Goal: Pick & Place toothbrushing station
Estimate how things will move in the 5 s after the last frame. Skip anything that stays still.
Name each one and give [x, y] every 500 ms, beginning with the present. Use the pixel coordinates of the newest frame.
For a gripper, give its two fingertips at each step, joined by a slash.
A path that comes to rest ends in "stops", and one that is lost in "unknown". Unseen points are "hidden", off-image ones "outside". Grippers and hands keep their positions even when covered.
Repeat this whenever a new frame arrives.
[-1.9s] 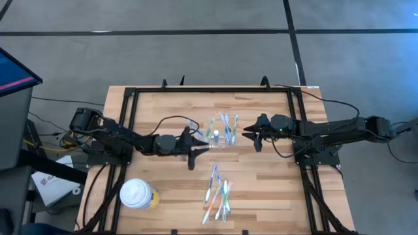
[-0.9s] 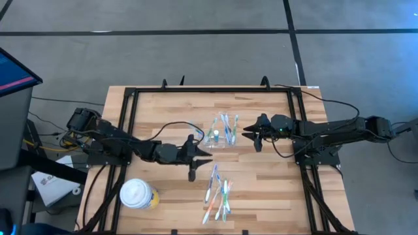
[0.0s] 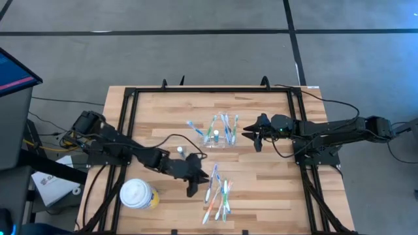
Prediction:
purple and white toothbrush: [211, 183] [211, 183] [211, 183] [211, 183] [211, 181] [212, 177] [213, 173] [209, 162] [202, 147] [201, 134] [201, 126]
robot's left gripper: [208, 177]/[209, 180] [209, 178]/[210, 181] [208, 177]/[210, 180] [210, 178]/[211, 181] [211, 178]/[212, 180] [212, 177]/[212, 177] [213, 172]/[213, 172] [209, 161]/[209, 161] [199, 145]/[199, 145] [200, 135]/[200, 135] [200, 125]/[200, 125]

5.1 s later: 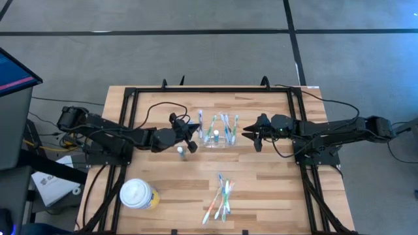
purple and white toothbrush: [201, 124] [198, 124] [197, 125] [198, 129] [199, 127] [200, 129] [201, 132] [201, 133] [201, 132] stops
robot's left gripper: [199, 125]/[200, 125] [197, 124]/[197, 124] [196, 126]/[196, 126] [196, 128]/[196, 128] [198, 127]/[198, 127] [199, 127]/[199, 127] [200, 132]/[200, 132] [200, 134]/[200, 134] [200, 134]/[201, 135] [199, 132]/[201, 136] [201, 145]/[202, 149]

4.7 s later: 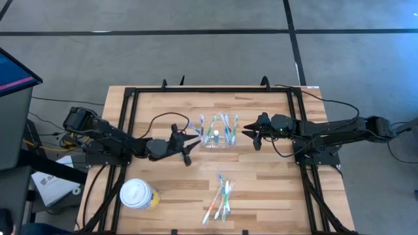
orange and white toothbrush: [225, 200] [225, 200] [225, 200] [225, 200] [225, 200] [225, 200] [225, 200] [224, 200] [224, 200] [223, 196] [223, 192]
robot's left gripper: [199, 136]/[201, 140] [203, 154]/[203, 159] [205, 165]/[204, 170] [213, 174]/[213, 179] [216, 174]/[215, 178] [216, 170]/[216, 174] [216, 170]/[215, 174] [216, 170]/[216, 174] [218, 170]/[217, 175] [217, 169]/[217, 169] [217, 165]/[217, 165]

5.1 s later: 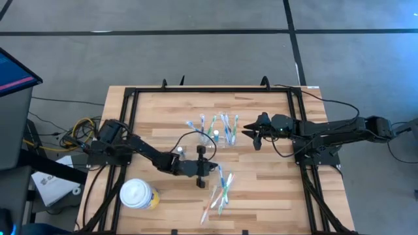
blue and white toothbrush: [223, 184] [221, 173] [215, 158] [210, 142] [207, 131] [206, 128] [206, 127] [206, 128] [206, 131] stops
green and white toothbrush: [225, 193] [234, 195] stops
robot's left gripper: [217, 165]/[217, 165] [217, 156]/[217, 156] [212, 145]/[212, 145] [205, 131]/[205, 131] [203, 117]/[203, 117] [201, 113]/[201, 113] [201, 113]/[201, 113] [201, 116]/[201, 116] [201, 119]/[201, 119] [199, 125]/[199, 125] [200, 127]/[200, 128]

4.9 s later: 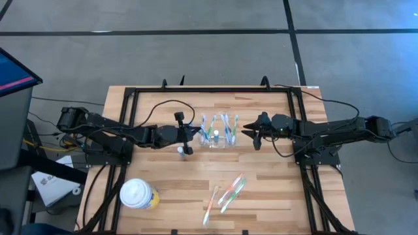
robot's left gripper: [201, 128]/[201, 128] [198, 121]/[199, 126] [196, 118]/[198, 124] [192, 118]/[195, 124] [190, 116]/[193, 122] [198, 135]/[198, 141] [202, 154]/[201, 161] stops
robot's right gripper: [241, 131]/[243, 127] [241, 131]/[243, 127] [241, 131]/[243, 127] [241, 131]/[243, 127] [241, 131]/[243, 127] [240, 138]/[241, 133] [242, 162]/[241, 157] [235, 178]/[234, 172] [230, 191]/[228, 185] [229, 193]/[227, 187] [229, 190]/[229, 189]

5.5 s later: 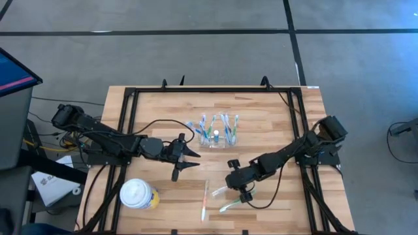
orange and white toothbrush: [229, 187] [227, 170] [228, 150] [231, 138] [228, 133] stops
robot's right gripper: [229, 187]/[229, 187] [228, 171]/[228, 171] [227, 151]/[227, 151] [231, 138]/[231, 138] [227, 132]/[227, 132] [226, 129]/[226, 129] [225, 130]/[225, 129] [224, 132]/[225, 132] stops

